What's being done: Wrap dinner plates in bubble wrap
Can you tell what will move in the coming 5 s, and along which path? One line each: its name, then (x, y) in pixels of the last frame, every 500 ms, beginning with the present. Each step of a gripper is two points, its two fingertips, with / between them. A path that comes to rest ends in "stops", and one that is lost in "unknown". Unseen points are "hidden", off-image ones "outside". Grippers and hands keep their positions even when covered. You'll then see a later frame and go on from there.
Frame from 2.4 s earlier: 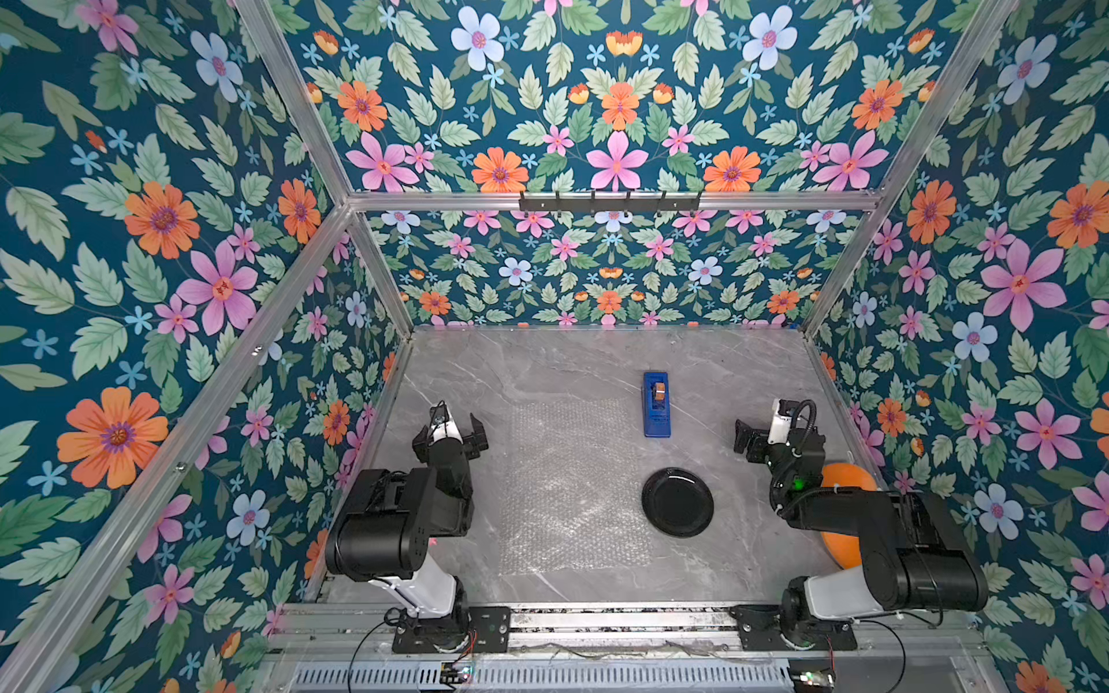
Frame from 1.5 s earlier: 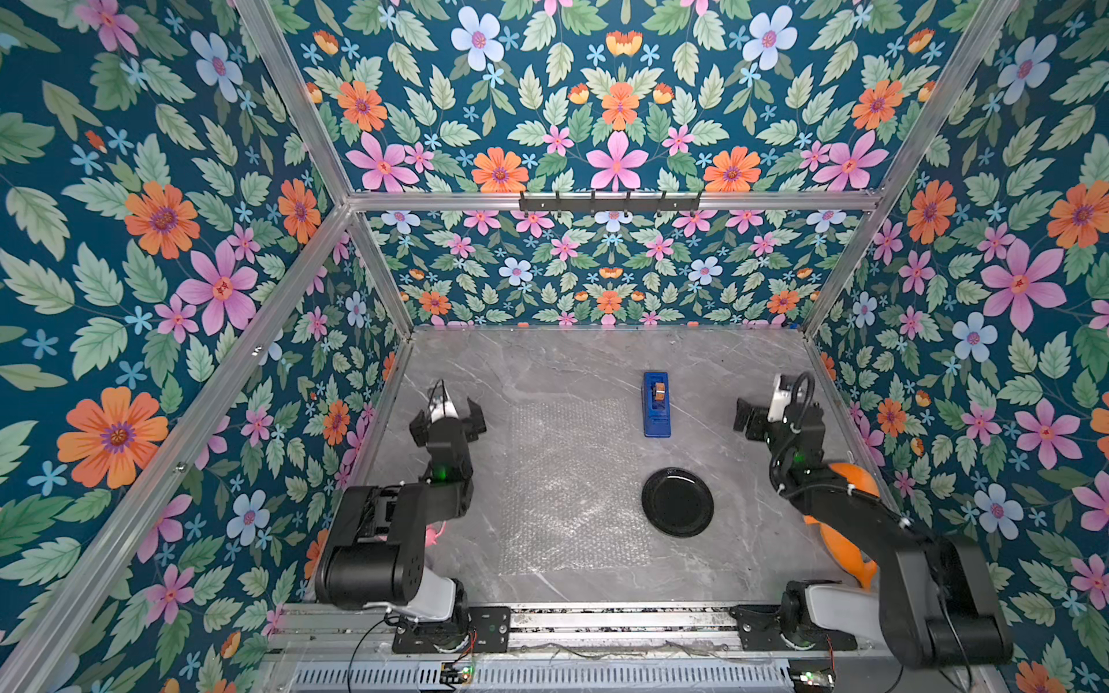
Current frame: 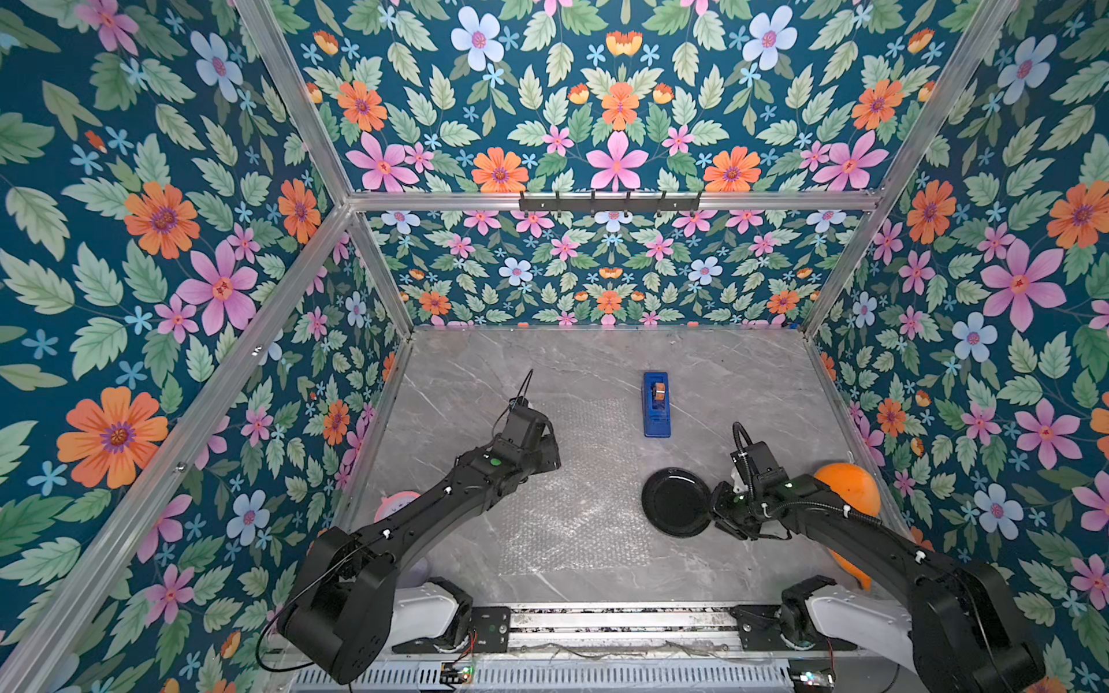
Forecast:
black dinner plate: (677, 502) (677, 502) (653, 497) (611, 489) (570, 480) stops
robot's left gripper: (533, 452)/(556, 447) (535, 455)/(556, 450) (535, 457)/(555, 452) (525, 434)/(544, 429) (518, 449)/(534, 444) (527, 456)/(540, 451) (531, 461)/(543, 457) (539, 455)/(550, 452) (542, 455)/(551, 452) (541, 456)/(550, 453) (538, 462)/(543, 460)
robot's right gripper: (698, 513)/(713, 524) (700, 515)/(708, 522) (707, 511)/(708, 511) (659, 497)/(660, 498) (601, 480)/(602, 481) (595, 478)/(596, 479) (594, 476)/(611, 482) (640, 534)/(660, 539) (638, 555)/(652, 559) (638, 553)/(639, 553) (583, 491)/(584, 491)

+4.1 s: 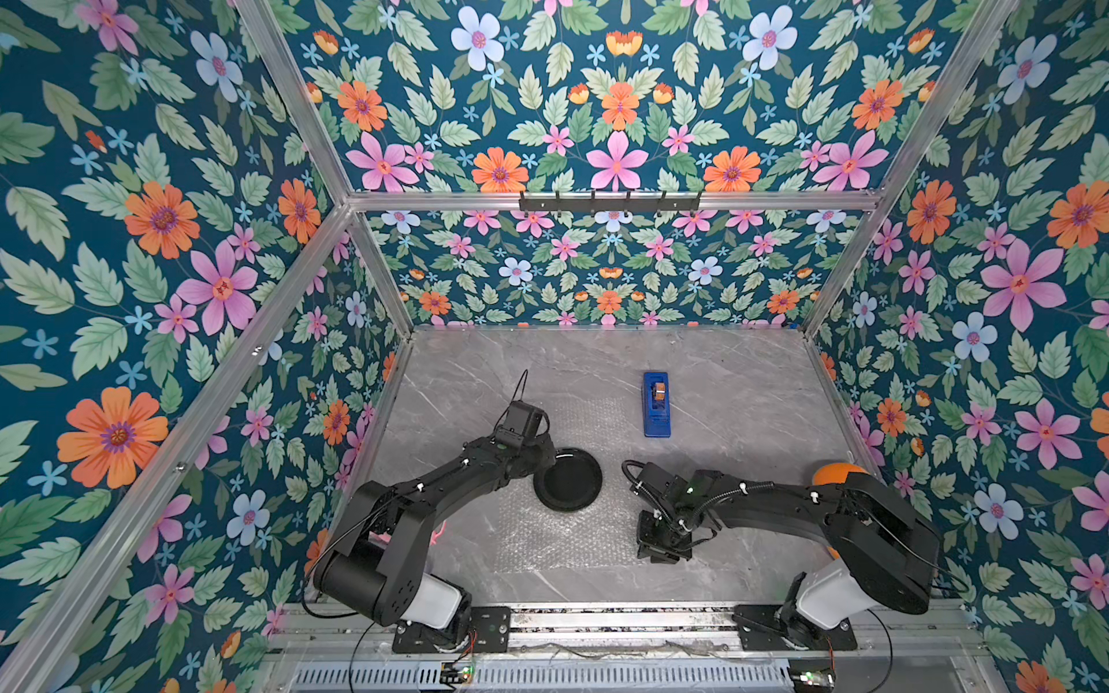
robot's left gripper: (542, 455)/(551, 452) (541, 456)/(550, 453) (537, 466)/(540, 465) (546, 475)/(549, 474) (558, 479)/(558, 479) (557, 477)/(557, 477) (516, 440)/(536, 428) (497, 414)/(508, 408) (499, 413)/(506, 410) (504, 416)/(510, 414) (515, 421)/(516, 421)
robot's right gripper: (639, 557)/(650, 561) (631, 543)/(631, 543) (572, 485)/(572, 485) (556, 479)/(556, 479) (551, 469)/(565, 472) (571, 484)/(577, 486) (568, 485)/(568, 485) stops

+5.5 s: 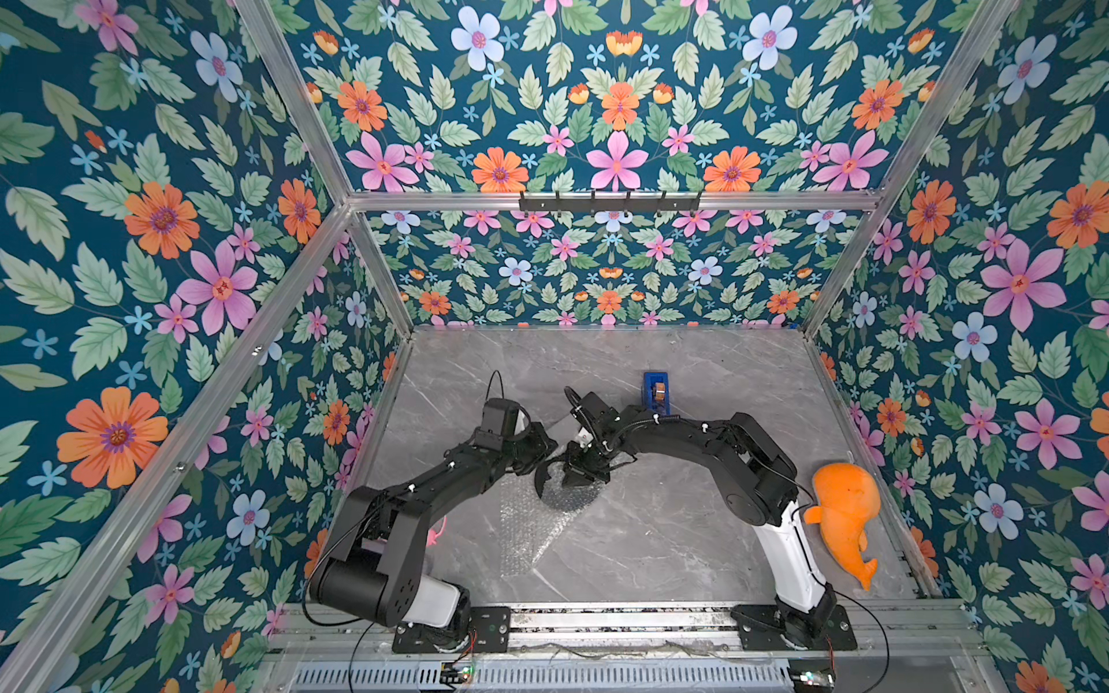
robot's left gripper: (556, 443)/(556, 443) (554, 471)/(554, 471) (558, 450)/(558, 450) (570, 485)/(570, 485) (572, 486)/(572, 486) (573, 480)/(573, 480) (584, 480)/(584, 480) (583, 493)/(583, 493) (580, 491)/(580, 491) (575, 463)/(575, 463) (568, 485)/(568, 485)
robot's right gripper: (566, 486)/(566, 486) (570, 469)/(577, 472) (587, 486)/(587, 486) (581, 484)/(582, 484) (582, 467)/(587, 469) (594, 487)/(595, 487) (585, 489)/(585, 489) (588, 470)/(591, 472) (585, 477)/(586, 477) (585, 489)/(585, 489) (591, 454)/(602, 460)

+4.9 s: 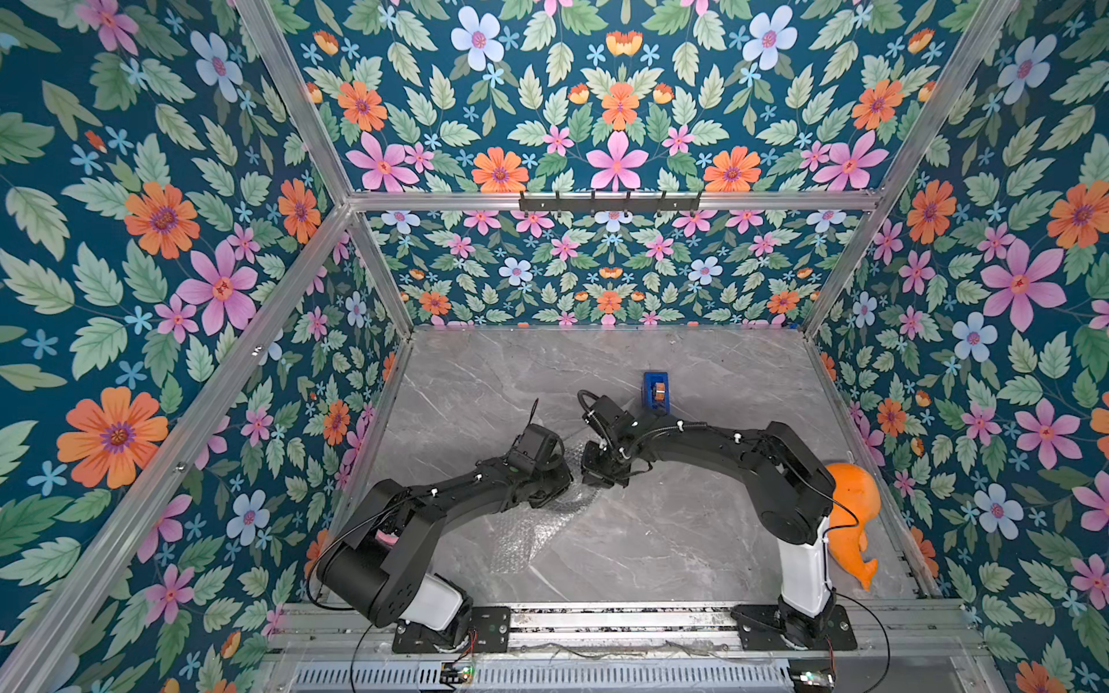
clear bubble wrap sheet: (556, 487) (559, 487) (560, 487) (561, 486) (548, 497) (541, 501) (539, 501) (535, 505) (530, 509) stops
robot's left gripper: (569, 483)/(569, 483) (568, 485)/(568, 485) (569, 485)/(569, 485) (569, 485)/(569, 485) (567, 487)/(567, 487) (564, 476)/(564, 476) (547, 491)/(548, 491) (550, 493)/(550, 493) (531, 491)/(534, 488) (531, 468)/(532, 468) (537, 465)/(537, 465)
robot's right gripper: (585, 478)/(589, 481) (611, 422)/(628, 429) (620, 407)/(629, 410) (623, 400)/(624, 400) (573, 476)/(574, 477) (569, 492)/(570, 493) (565, 485)/(566, 485) (546, 491)/(546, 491) (534, 490)/(535, 490) (539, 500)/(539, 500) (539, 502)/(539, 503)

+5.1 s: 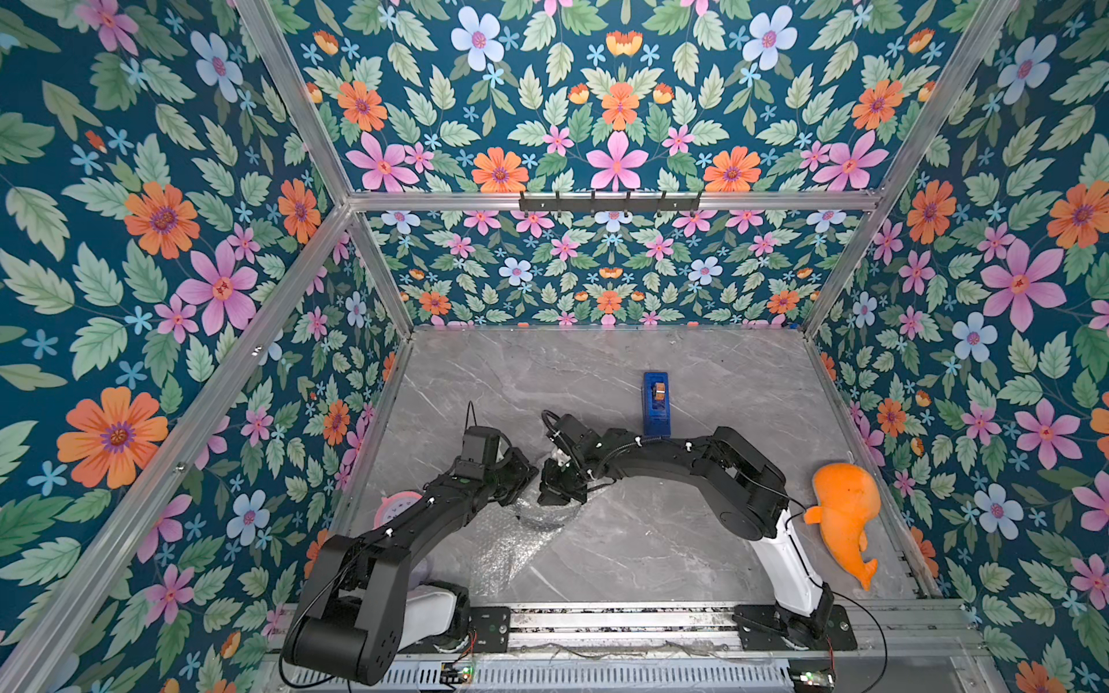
clear bubble wrap sheet: (529, 515) (529, 515) (529, 515) (532, 511) (549, 499) (549, 502) stops
robot's right gripper: (539, 502)/(540, 503) (542, 499)/(543, 500) (542, 503)/(553, 505) (564, 520)/(571, 521) (575, 462)/(583, 464) (552, 478)/(558, 479) (553, 474)/(557, 475) (554, 492)/(554, 492) (553, 492)/(553, 492) (551, 485)/(565, 487) (578, 569)/(600, 570)

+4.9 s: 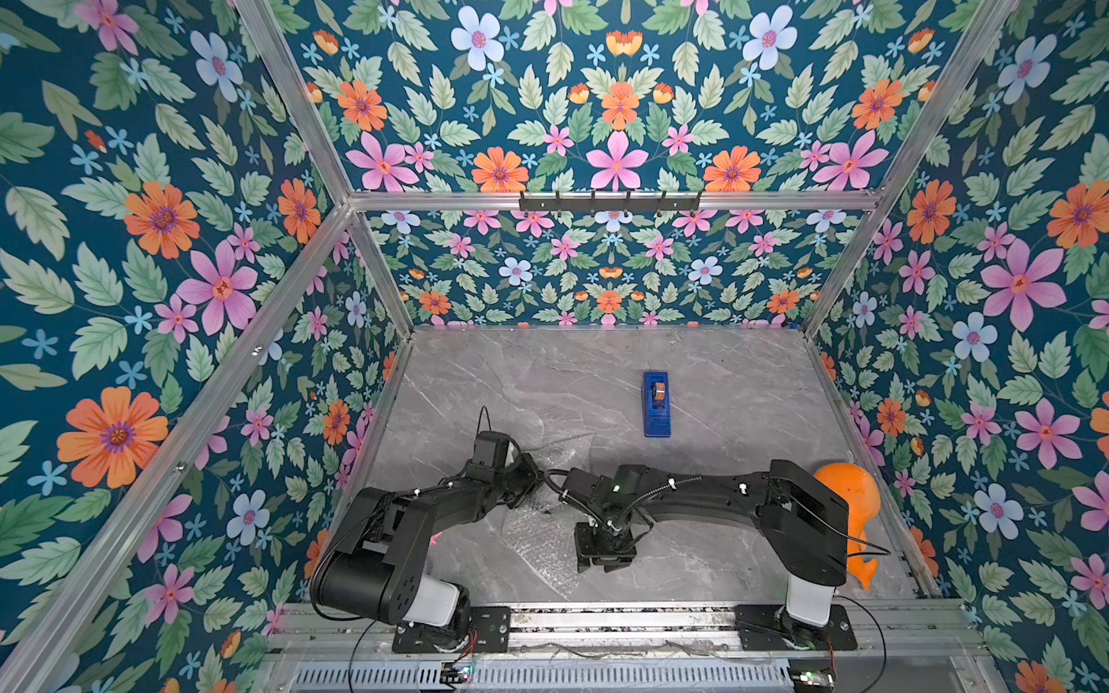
clear bubble wrap sheet: (551, 509) (551, 509) (551, 509) (551, 509) (551, 509) (552, 507) (556, 494) (557, 476) stops
robot's left gripper: (546, 477)/(546, 477) (546, 477)/(546, 477) (546, 477)/(546, 477) (546, 477)/(546, 477) (546, 477)/(546, 477) (539, 478)/(539, 478) (543, 477)/(543, 477) (549, 472)/(549, 472) (550, 471)/(550, 471) (534, 459)/(536, 457) (556, 479)/(556, 479)
robot's right gripper: (580, 569)/(603, 568) (563, 574)/(581, 576) (558, 575)/(580, 577) (550, 573)/(574, 570) (559, 573)/(580, 565) (567, 585)/(582, 580) (571, 544)/(572, 544) (552, 466)/(553, 466) stops

